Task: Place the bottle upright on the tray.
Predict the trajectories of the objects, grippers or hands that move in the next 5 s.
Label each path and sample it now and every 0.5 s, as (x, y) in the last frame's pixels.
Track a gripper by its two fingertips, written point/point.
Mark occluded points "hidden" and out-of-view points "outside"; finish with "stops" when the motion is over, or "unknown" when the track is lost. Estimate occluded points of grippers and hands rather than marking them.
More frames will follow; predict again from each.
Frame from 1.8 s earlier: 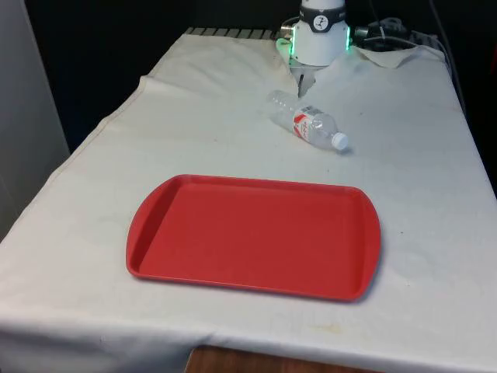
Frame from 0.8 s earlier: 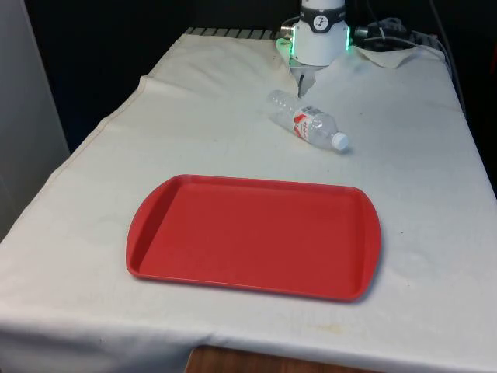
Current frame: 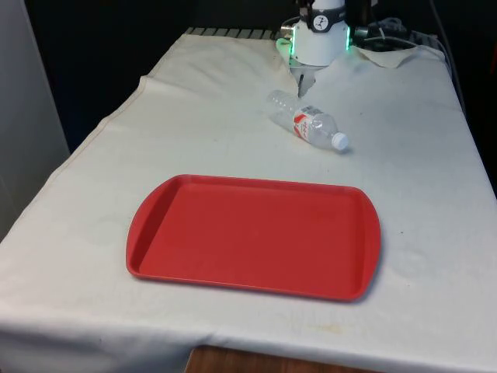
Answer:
black two-finger gripper: (310, 28)/(365, 25) (315, 39)/(369, 33) (319, 46)/(371, 39) (320, 55)/(371, 46) (316, 68)/(365, 59) (313, 81)/(359, 72) (310, 91)/(353, 83) (305, 98)/(348, 90) (301, 102)/(342, 93) (298, 106)/(339, 97) (299, 118)/(338, 107)

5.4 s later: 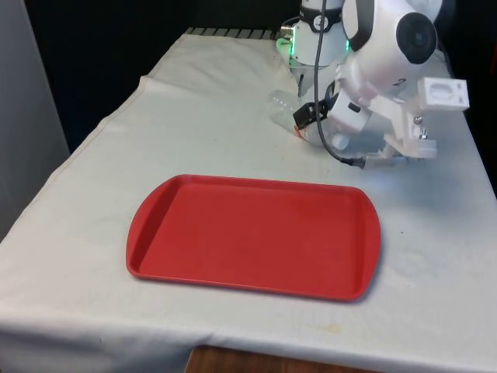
clear plastic bottle with white cap: (306, 120) (307, 120) (307, 120) (307, 120) (310, 118) (313, 116) (317, 106) (320, 95) (323, 85) (325, 80) (327, 83)
black two-finger gripper: (300, 128)/(337, 116) (301, 130)/(337, 117) (300, 130)/(337, 117) (300, 130)/(337, 117) (303, 128)/(332, 117) (308, 125)/(325, 117) (311, 115)/(329, 107) (315, 105)/(333, 98) (318, 95)/(336, 89) (321, 90)/(338, 84) (324, 92)/(341, 86)

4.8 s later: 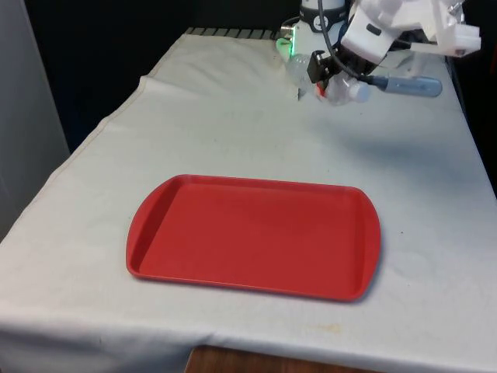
clear plastic bottle with white cap: (325, 80) (328, 87) (328, 89) (322, 85) (314, 81) (305, 79) (298, 81) (292, 84) stops
black two-finger gripper: (322, 90)/(339, 84) (326, 96)/(342, 89) (325, 97)/(342, 91) (318, 90)/(336, 85) (309, 86)/(328, 82) (299, 83)/(319, 80) (291, 84)/(312, 82) (284, 88)/(305, 87) (279, 92)/(301, 91) stops

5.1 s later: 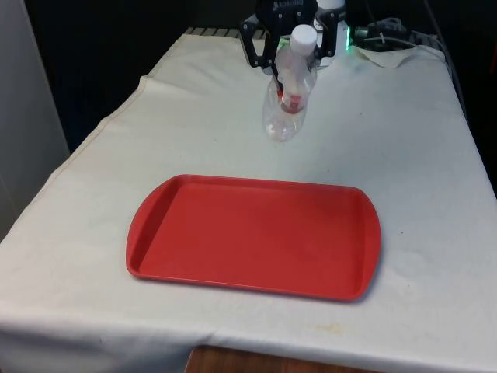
clear plastic bottle with white cap: (290, 85) (288, 81) (290, 79) (286, 81) (282, 86) (279, 92) (276, 98) (269, 109) (262, 120) (260, 125) (261, 132)
black two-finger gripper: (280, 92)/(301, 90) (279, 87)/(300, 86) (280, 86)/(301, 85) (276, 87)/(297, 87) (271, 92)/(293, 92) (268, 97)/(290, 98) (265, 103)/(287, 103) (257, 113)/(280, 113) (250, 123)/(274, 123) (248, 128)/(273, 129) (248, 135)/(273, 136)

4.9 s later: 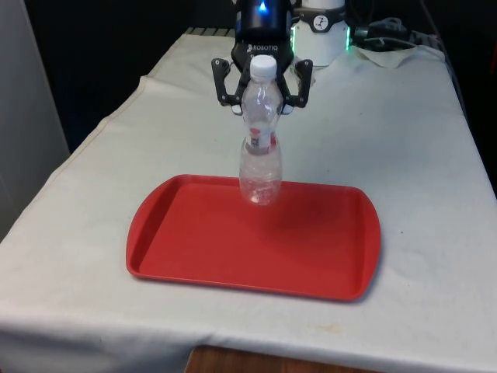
clear plastic bottle with white cap: (261, 131) (260, 136) (265, 138) (269, 141) (268, 148) (268, 151) (268, 155) (269, 153) (272, 150) (270, 148) (267, 146)
black two-finger gripper: (248, 134)/(273, 135) (248, 138)/(273, 138) (252, 138)/(276, 140) (256, 141)/(280, 143) (255, 147)/(279, 148) (255, 149)/(279, 151) (256, 152)/(280, 155) (257, 149)/(281, 152) (259, 144)/(283, 148) (258, 142)/(280, 147) (255, 138)/(277, 144)

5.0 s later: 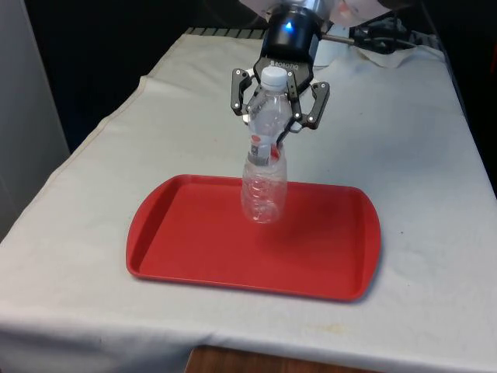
clear plastic bottle with white cap: (267, 146) (271, 148) (271, 155) (269, 165) (267, 174) (265, 179) (264, 180) (264, 181) (262, 183) (259, 184) (257, 185)
black two-finger gripper: (255, 138)/(277, 144) (257, 140)/(279, 145) (257, 146)/(279, 152) (255, 155)/(276, 162) (253, 164)/(274, 172) (251, 169)/(272, 176) (250, 170)/(271, 178) (250, 171)/(271, 179) (245, 170)/(275, 180) (239, 168)/(283, 180) (232, 166)/(291, 180)

